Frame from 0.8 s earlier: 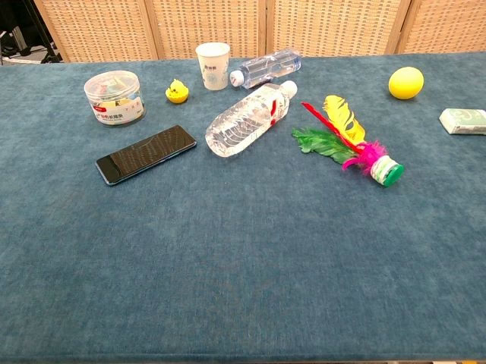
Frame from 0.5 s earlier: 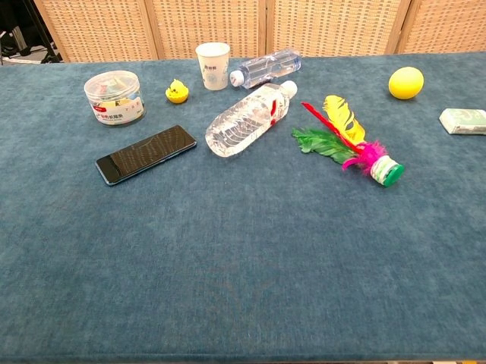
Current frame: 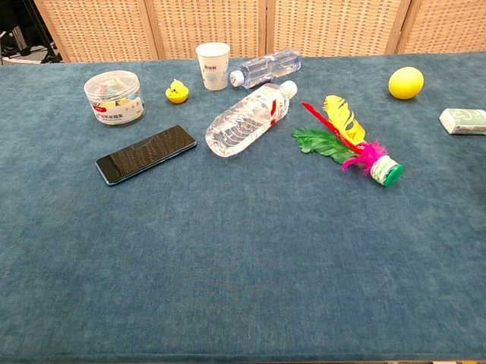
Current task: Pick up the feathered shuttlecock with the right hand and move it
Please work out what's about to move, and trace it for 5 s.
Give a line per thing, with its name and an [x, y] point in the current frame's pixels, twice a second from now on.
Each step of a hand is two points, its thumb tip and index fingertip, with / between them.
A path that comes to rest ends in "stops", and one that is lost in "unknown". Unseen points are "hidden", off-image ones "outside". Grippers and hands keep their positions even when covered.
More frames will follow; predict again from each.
colorful feathered shuttlecock: [350, 143] [350, 143] [350, 143] [350, 143] [349, 143] [350, 143] [350, 139] [355, 113] [369, 80] [405, 102] [429, 120]
right robot hand: outside [387, 99]/[379, 81] [339, 115]/[337, 94] [320, 125]/[323, 105] [314, 128]/[319, 114] [319, 127]/[325, 120] [323, 121]/[331, 117] [342, 97]/[353, 93] [373, 68]/[388, 64] [411, 83]/[428, 81] [435, 116]/[454, 112]

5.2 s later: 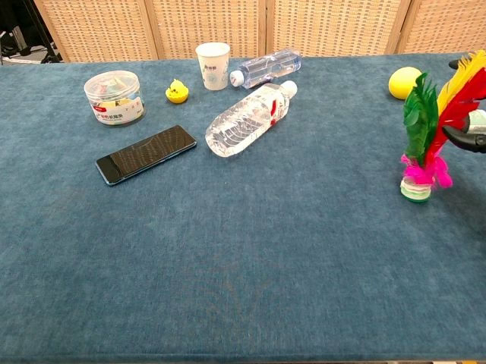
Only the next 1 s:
colorful feathered shuttlecock: [439, 127] [445, 127] [459, 146]
right robot hand: [444, 129]/[465, 124] [470, 168]/[484, 140] outside

